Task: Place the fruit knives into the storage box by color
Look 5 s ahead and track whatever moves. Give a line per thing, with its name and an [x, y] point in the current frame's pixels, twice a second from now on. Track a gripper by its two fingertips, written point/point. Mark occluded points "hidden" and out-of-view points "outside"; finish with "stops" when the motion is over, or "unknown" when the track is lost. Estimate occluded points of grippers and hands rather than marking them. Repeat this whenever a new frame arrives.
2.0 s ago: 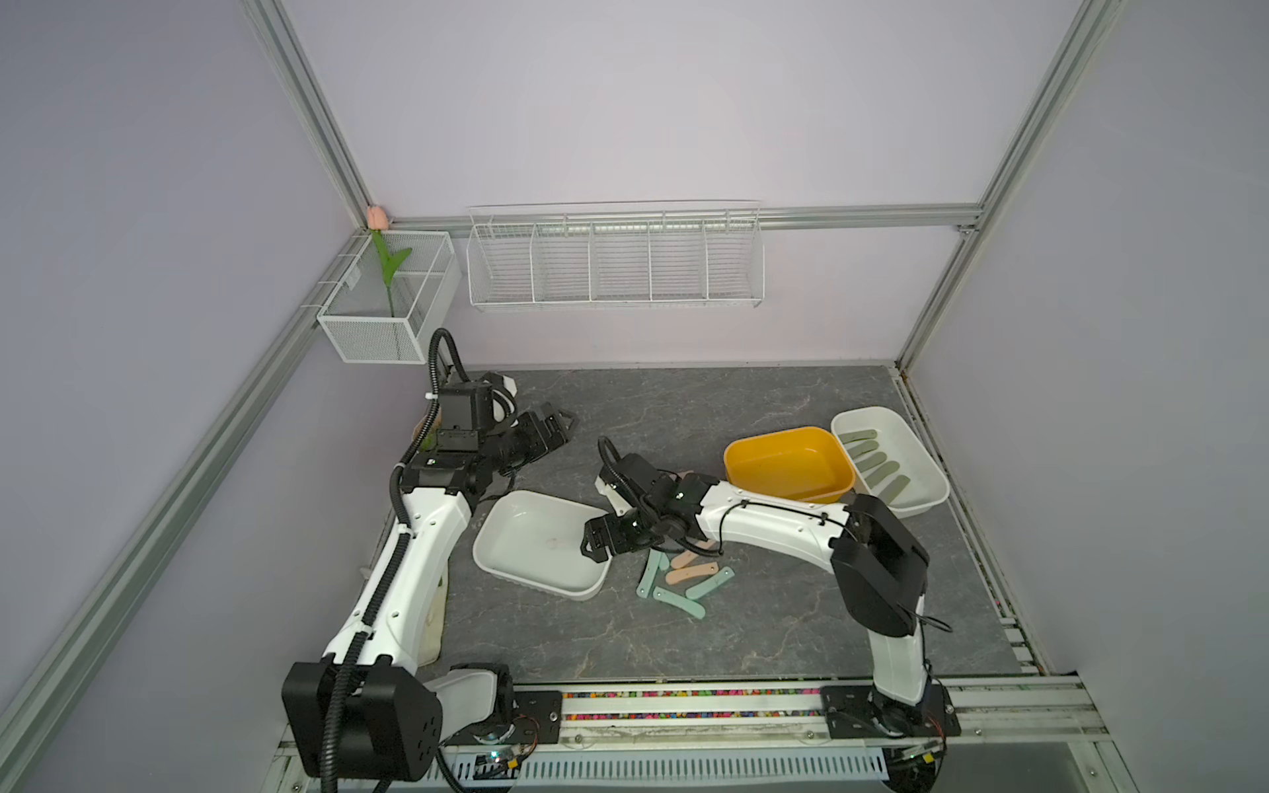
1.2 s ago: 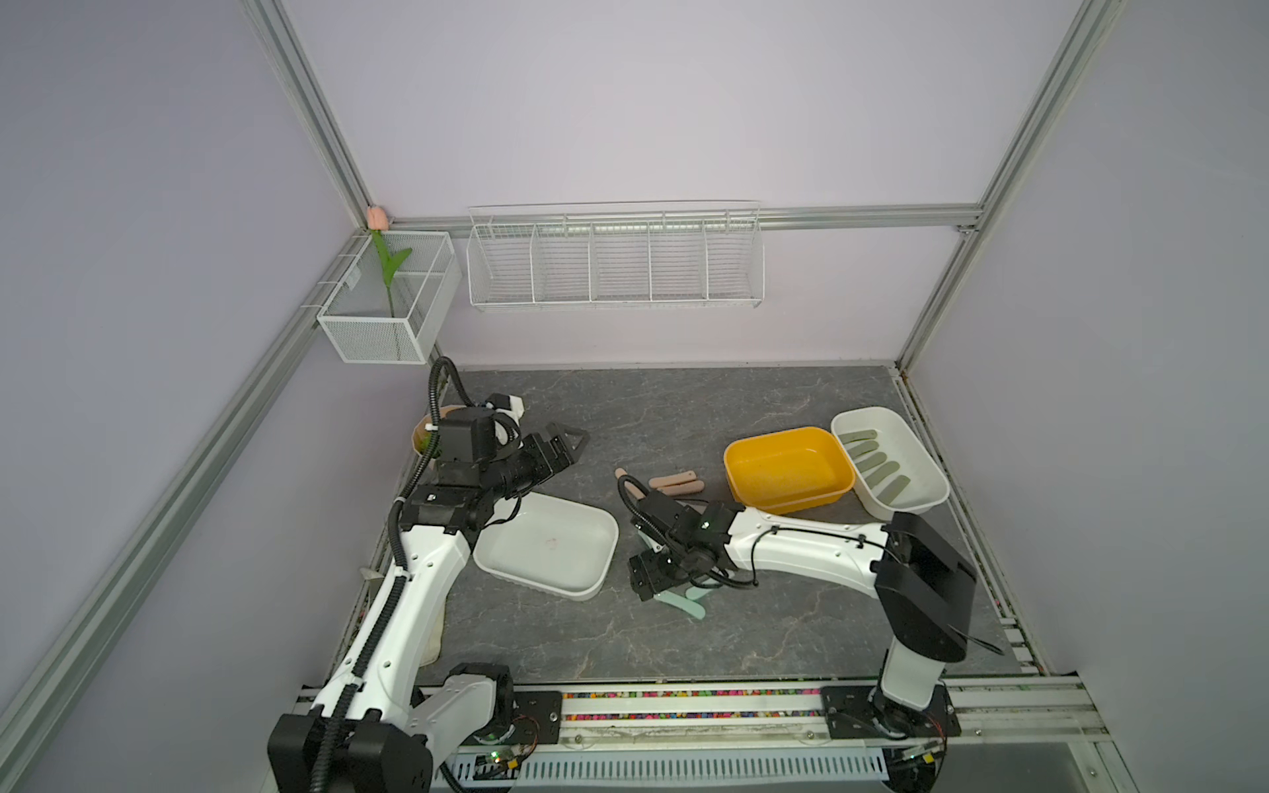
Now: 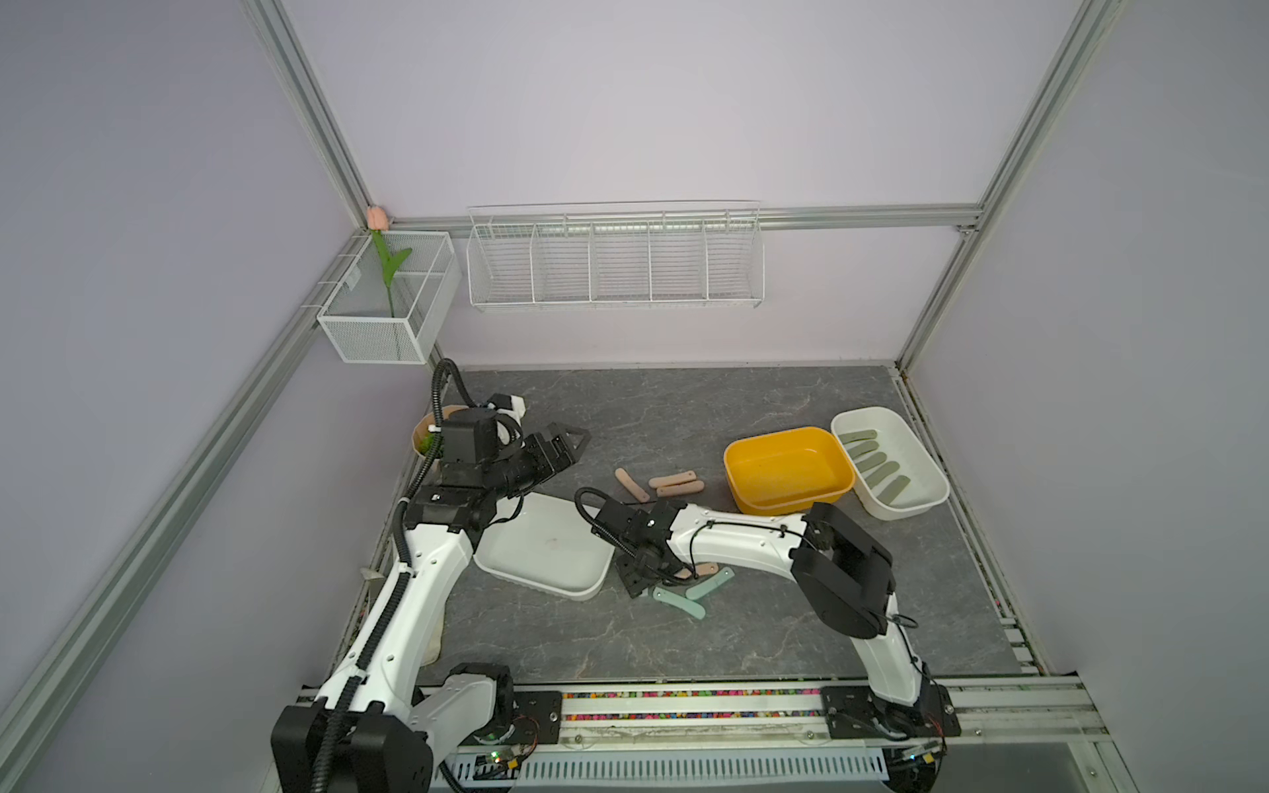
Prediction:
robot's right gripper: [631, 584]/[657, 569] [628, 574]/[652, 560] [627, 569]/[647, 558] [626, 574]/[647, 562] [628, 574]/[643, 566] [641, 566]/[655, 559] [642, 530]/[658, 524] [635, 568]/[658, 554] [639, 578]/[660, 565] stops

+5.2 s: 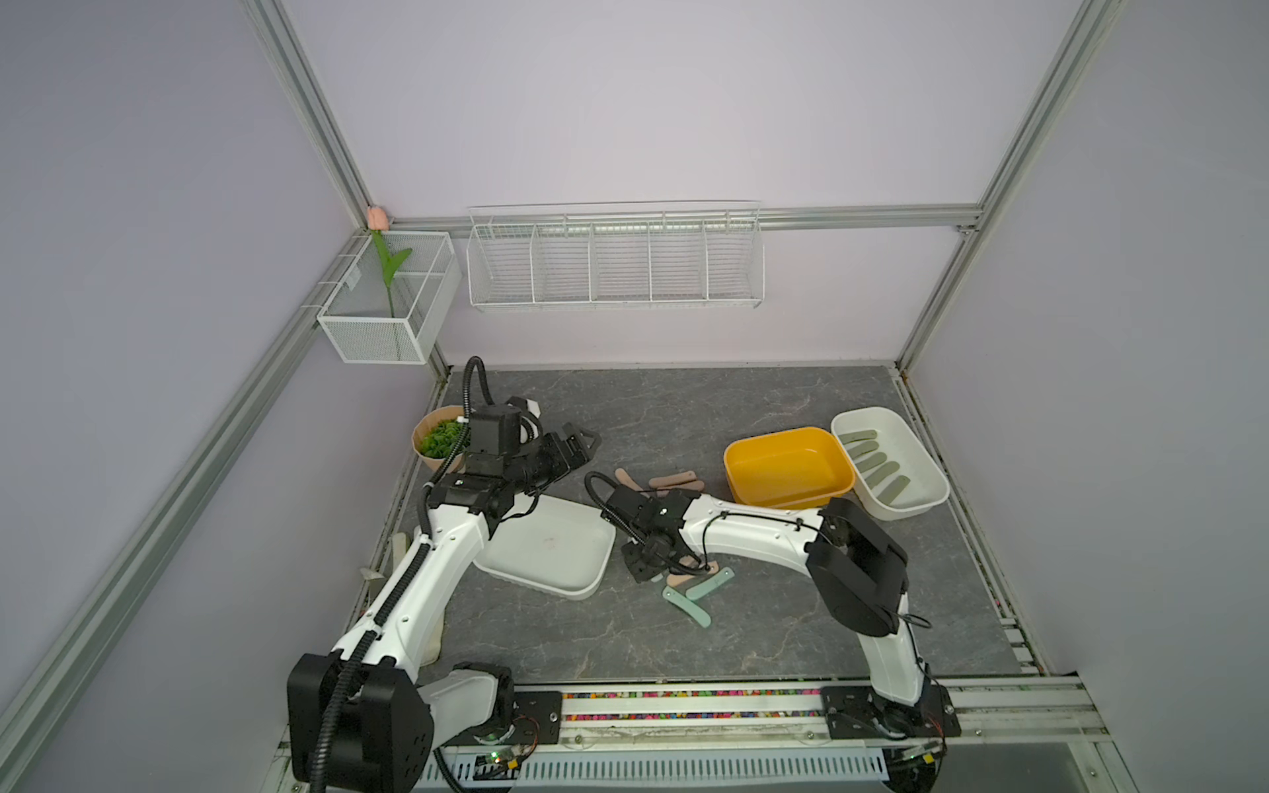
mint green fruit knife: [654, 561] hidden hidden hidden hidden [723, 471] stops
robot's left gripper: [563, 464]/[599, 438] [564, 458]/[600, 433] [604, 460]/[644, 440] [622, 459]/[663, 440] [625, 453]/[666, 434] [627, 451]/[668, 433] [627, 451]/[668, 433] [624, 453]/[666, 435] [605, 475]/[648, 458] [589, 507]/[631, 489] [586, 517]/[627, 497]
robot's right gripper: [641, 566]/[652, 559] [658, 508]/[671, 504] [739, 469]/[751, 468] [742, 479]/[754, 478] [727, 485]/[738, 484] [714, 473]/[726, 474] [712, 476]/[727, 478] [715, 449]/[756, 454] [741, 445]/[781, 448] [743, 485]/[783, 485] [705, 592]/[742, 569]

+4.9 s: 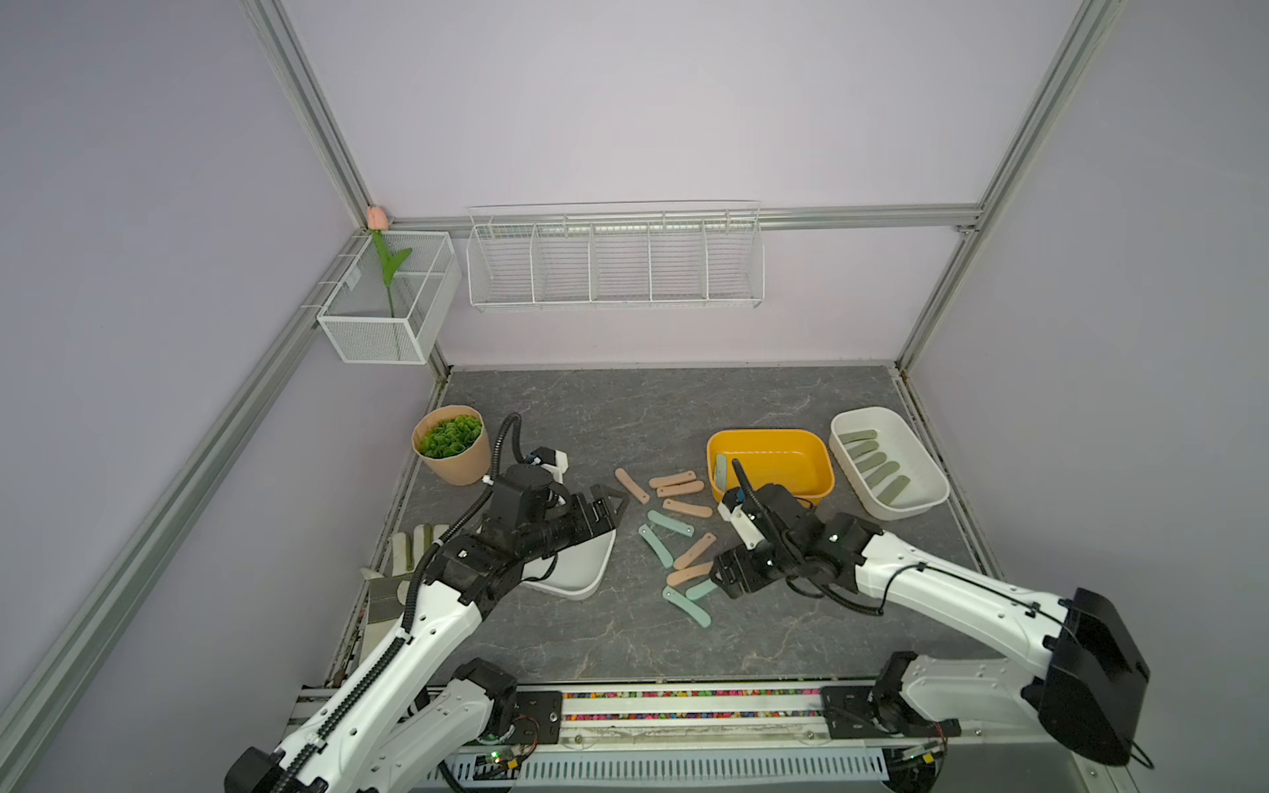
mint green fruit knife: [686, 607] [686, 607] hidden [686, 607] [675, 600] [661, 592] [660, 552] [707, 473] [739, 463] [736, 471] [736, 474]
robot's left gripper: [585, 517]/[627, 498] [588, 514]/[629, 494] [589, 514]/[630, 494] [590, 515]/[631, 495] [591, 514]/[632, 494] [589, 494]/[630, 473] [564, 465]/[600, 435] [579, 456]/[617, 430] [605, 459]/[645, 437] stops
robot's right gripper: [711, 577]/[748, 559] [686, 627]/[719, 593] [686, 626]/[707, 603] [686, 622]/[701, 607] [691, 618]/[701, 608] [675, 619]/[684, 610] [656, 576]/[667, 568] [716, 468]/[728, 467] [734, 473]/[745, 475] stops

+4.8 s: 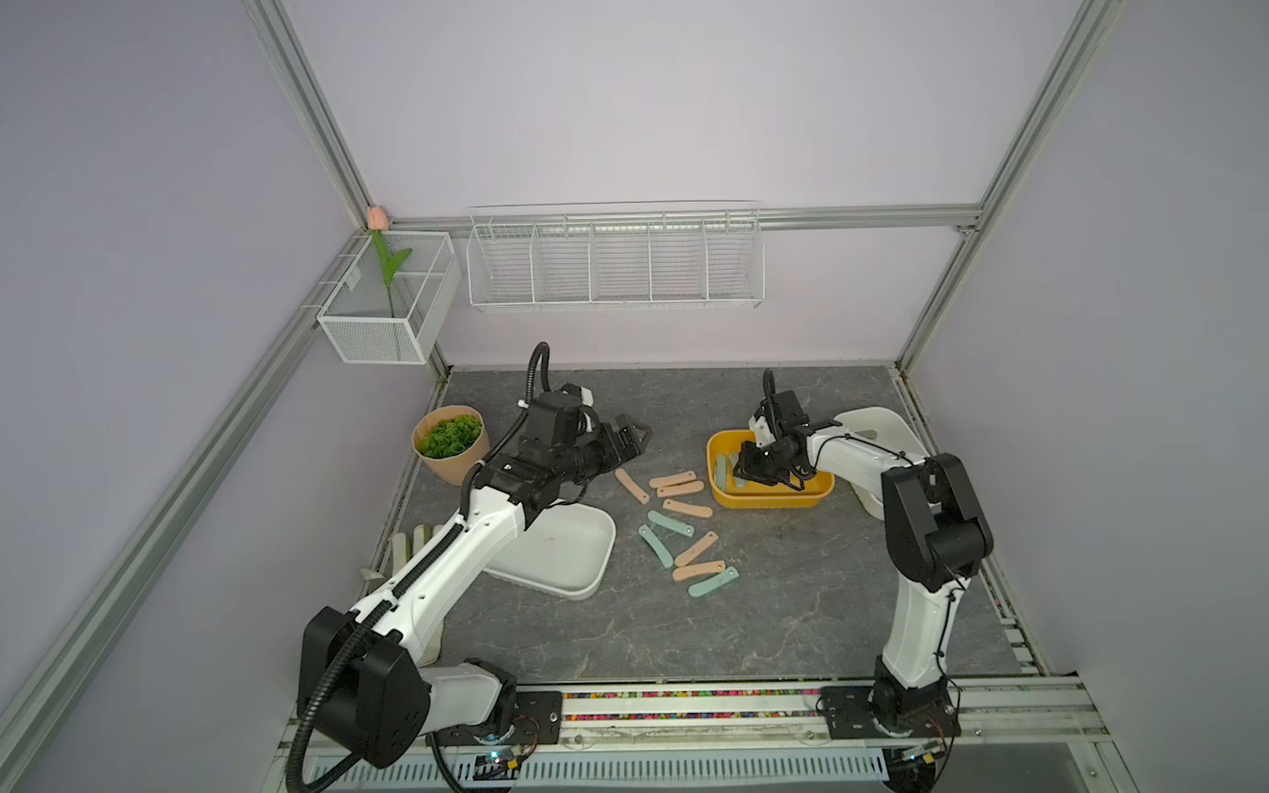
mint green fruit knife: [714, 583] [714, 583] hidden hidden hidden hidden hidden [759, 571] [758, 570] [755, 569] hidden
robot's left gripper: [611, 454]/[651, 432] [611, 454]/[651, 431] [604, 480]/[645, 459] [579, 499]/[622, 474] [561, 498]/[602, 469] [561, 499]/[600, 469] [570, 499]/[607, 469] [592, 502]/[628, 474] stops
robot's right gripper: [733, 473]/[745, 476] [730, 472]/[747, 477] [735, 454]/[765, 459] [711, 555]/[759, 543] [684, 580]/[727, 561] [686, 591]/[727, 572] [743, 586]/[787, 575] [756, 568]/[803, 571] [746, 574]/[784, 577] [748, 565]/[767, 565] [742, 571]/[763, 568]

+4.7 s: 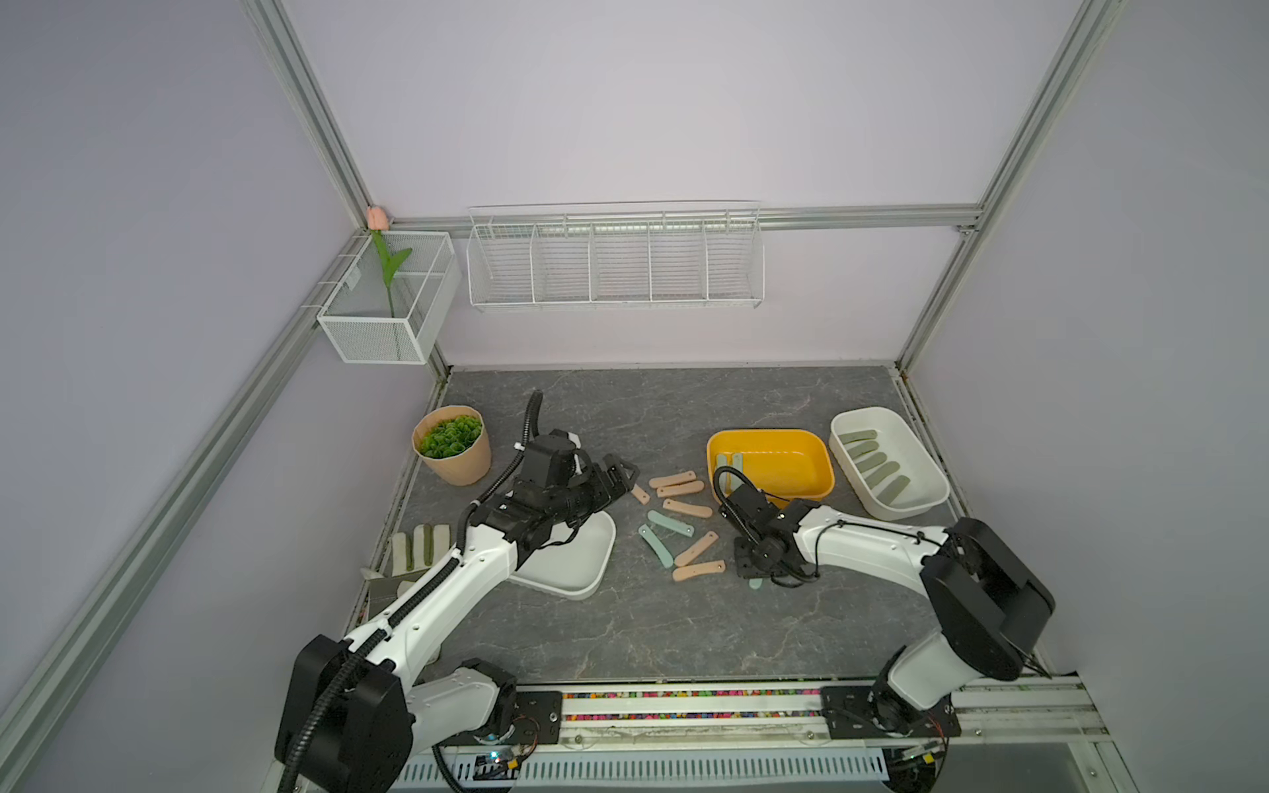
mint green fruit knife: [754, 569] hidden hidden hidden [759, 490] [763, 462] [756, 469] stops
robot's left gripper: [601, 498]/[637, 471] [601, 498]/[638, 471] [602, 494]/[639, 467] [617, 483]/[655, 458] [637, 463]/[674, 438] [656, 442]/[693, 418] [659, 444]/[696, 420] [663, 445]/[699, 420] [663, 446]/[700, 421] [646, 452]/[684, 428] [609, 493]/[648, 468]
robot's right gripper: [748, 566]/[765, 565] [742, 571]/[762, 569] [748, 566]/[760, 566] [750, 562]/[761, 561] [753, 479]/[765, 480] [757, 466]/[767, 468] [751, 468]/[760, 470] [747, 471]/[756, 472] [739, 468]/[764, 473] [759, 433]/[798, 441] [718, 482]/[758, 481]

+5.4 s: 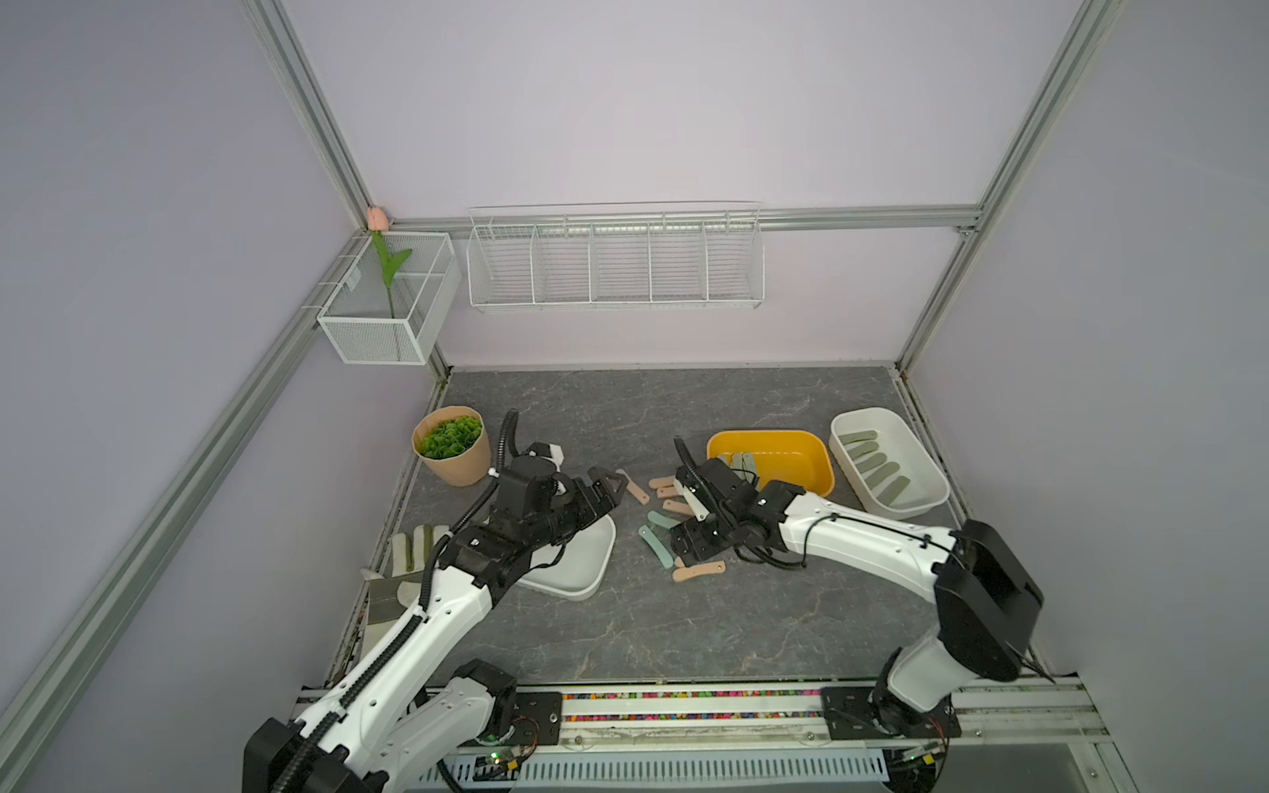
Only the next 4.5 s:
mint green fruit knife: [656, 545] [656, 545] [656, 545] [656, 545] [656, 544] [658, 533] [688, 480] [763, 450] [764, 459] [765, 468]
robot's left gripper: [589, 507]/[625, 479] [576, 518]/[606, 488] [576, 518]/[607, 487] [577, 515]/[607, 485] [568, 511]/[597, 478] [557, 509]/[586, 474] [567, 489]/[596, 454] [638, 471]/[674, 444] [669, 468]/[708, 444] [670, 467]/[708, 443]
robot's right gripper: [674, 546]/[711, 527] [652, 556]/[682, 536] [654, 564]/[677, 547] [657, 559]/[672, 547] [659, 557]/[669, 549] [660, 547]/[670, 541] [686, 496]/[697, 492] [755, 466]/[767, 466] [762, 478]/[773, 479] [759, 477]/[769, 479]

